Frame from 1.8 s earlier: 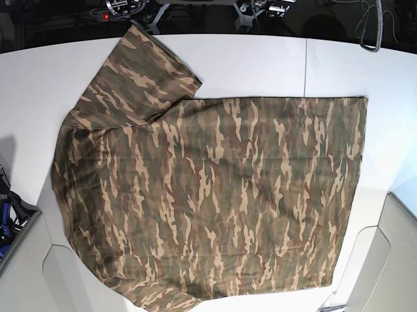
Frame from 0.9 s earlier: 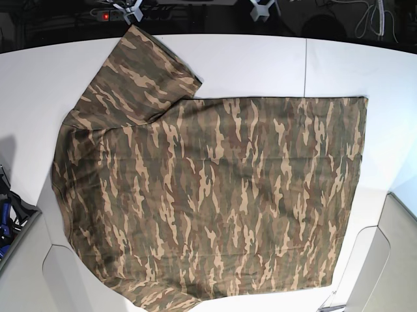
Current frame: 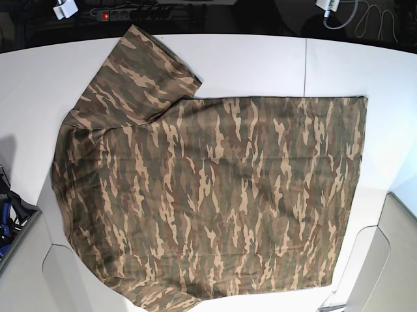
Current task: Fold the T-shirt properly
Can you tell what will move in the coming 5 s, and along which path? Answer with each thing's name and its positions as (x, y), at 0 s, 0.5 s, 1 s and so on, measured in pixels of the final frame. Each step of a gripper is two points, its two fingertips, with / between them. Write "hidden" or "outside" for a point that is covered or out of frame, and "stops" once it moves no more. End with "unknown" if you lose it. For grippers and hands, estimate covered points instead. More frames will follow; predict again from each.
camouflage T-shirt: (201, 184) (201, 184) (201, 184) (201, 184) (201, 184) (201, 184) (201, 184) (201, 185) (199, 181) (201, 180) (203, 213)
robot's left gripper: outside (330, 19)/(328, 19) (344, 56)/(324, 51) (360, 78)/(337, 74) (377, 100)/(358, 102) (377, 111)/(360, 115) (352, 109)/(335, 109) (339, 101)/(338, 101) (346, 102)/(345, 102) (344, 107)/(343, 107) (359, 156)/(357, 156)
robot's right gripper: outside (74, 32)/(74, 32) (84, 64)/(72, 64) (117, 66)/(104, 67) (135, 68)/(121, 69) (135, 68)/(121, 69) (135, 68)/(122, 69) (129, 71)/(129, 71) (111, 73)/(110, 73) (88, 91)/(87, 91) (75, 168)/(75, 168)

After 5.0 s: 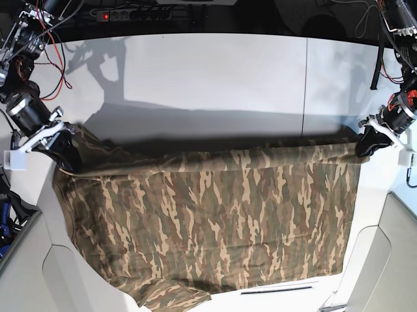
camouflage T-shirt: (203, 213) (205, 217) (208, 221) (208, 223) (208, 223) (208, 224) (208, 224) (208, 224) (208, 224) (203, 221) (200, 209)
robot's left gripper: (359, 156)/(357, 156) (361, 183)/(360, 183) (353, 200)/(351, 200) (355, 200)/(350, 200) (360, 194)/(343, 196) (376, 181)/(361, 188) (368, 166)/(350, 174) (369, 163)/(353, 174) (346, 169)/(341, 172) (348, 183)/(347, 183) (346, 166)/(345, 166)
robot's right gripper: (75, 168)/(75, 168) (98, 200)/(97, 200) (101, 221)/(100, 221) (117, 245)/(116, 245) (128, 227)/(109, 227) (78, 213)/(62, 207) (56, 193)/(42, 183) (72, 190)/(59, 180) (82, 192)/(80, 191) (72, 203)/(71, 202) (69, 171)/(68, 170)

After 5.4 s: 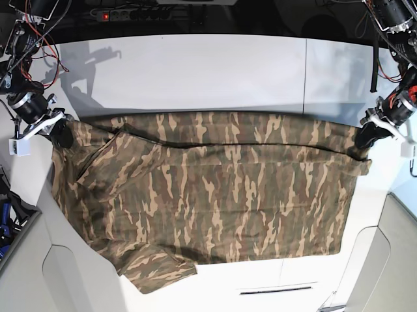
camouflage T-shirt: (200, 189) (198, 173) (195, 157) (193, 141) stops
robot's left gripper: (359, 147)/(357, 147) (362, 116)/(361, 116) (358, 100)/(356, 100) (354, 90)/(353, 89) (358, 86)/(346, 83) (406, 106)/(394, 106) (402, 145)/(386, 143) (381, 183)/(366, 183) (364, 192)/(349, 196) (347, 196)/(333, 202) (340, 197)/(326, 204)
robot's right gripper: (68, 146)/(67, 146) (71, 110)/(69, 110) (54, 93)/(53, 92) (52, 83)/(51, 83) (51, 88)/(40, 85) outside (16, 187)/(5, 182) (42, 211)/(32, 205) (46, 199)/(36, 192) (56, 193)/(46, 186) (75, 199)/(65, 191)

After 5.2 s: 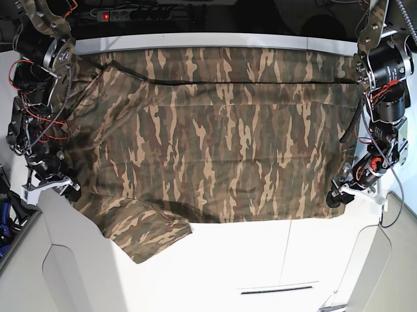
camouflage T-shirt: (193, 139) (193, 139) (192, 140) (193, 129) (194, 119) (193, 115) (192, 112) (191, 109) (191, 109) (191, 107) (193, 100)
robot's left gripper: (340, 197)/(326, 204) (331, 204)/(330, 205) (326, 212)/(325, 212) (347, 203)/(346, 203) (354, 171)/(353, 171) (346, 147)/(345, 147) (344, 148)/(343, 148) (344, 149)/(343, 149) (344, 149)/(343, 149) (345, 149)/(344, 149) (346, 133)/(345, 133)
robot's right gripper: (78, 199)/(68, 192) (77, 199)/(76, 198) (73, 203)/(72, 203) (57, 191)/(57, 191) (52, 171)/(51, 171) (47, 146)/(46, 146) (43, 182)/(30, 177) (92, 189)/(78, 185) (118, 186)/(113, 185) (101, 194)/(100, 194) (71, 155)/(70, 155)

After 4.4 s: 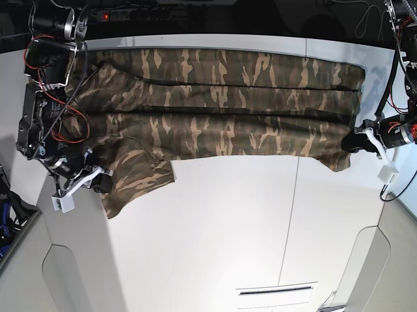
camouflage T-shirt: (191, 109) (193, 101) (193, 99) (194, 96) (194, 95) (194, 95) (194, 95) (194, 95) (192, 95) (194, 97) (202, 101)
robot's left gripper: (344, 149)/(343, 149) (349, 139)/(348, 138) (344, 117)/(343, 116) (349, 116)/(337, 108) (375, 129)/(363, 124) (371, 115)/(352, 109) (368, 107)/(348, 104) (368, 107)/(349, 104) (338, 105)/(323, 101) (336, 114)/(333, 114) (360, 132)/(358, 131)
robot's right gripper: (107, 190)/(107, 190) (73, 165)/(72, 165) (72, 121)/(71, 121) (78, 102)/(63, 102) (22, 117)/(12, 113) (57, 118)/(57, 118) (78, 111)/(78, 111) (79, 110)/(79, 110) (79, 110)/(79, 110) (83, 112)/(83, 112) (58, 116)/(56, 115)

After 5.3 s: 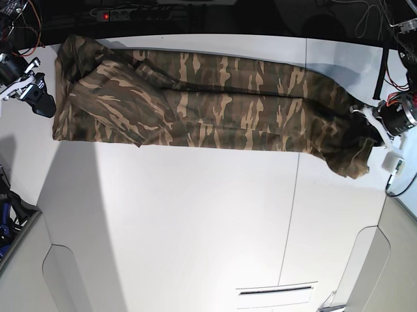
camouflage T-shirt: (203, 103) (176, 99) (164, 97) stops
robot's left gripper: (346, 145)/(343, 144) (250, 120)/(247, 117) (214, 119)/(199, 102) (182, 104)/(167, 82) (204, 112)/(187, 90) (183, 99)/(165, 70) (169, 105)/(150, 73) (166, 100)/(147, 68) (175, 96)/(175, 95) (137, 105)/(136, 104) (134, 111)/(133, 110)
robot's right gripper: (50, 116)/(48, 115) (52, 115)/(47, 113) (51, 110)/(40, 107) (55, 107)/(39, 103) (65, 108)/(49, 104) (64, 108)/(49, 104) (64, 109)/(49, 105) (64, 110)/(48, 106) (60, 113)/(45, 109) (64, 109)/(48, 106) (53, 106)/(36, 103)

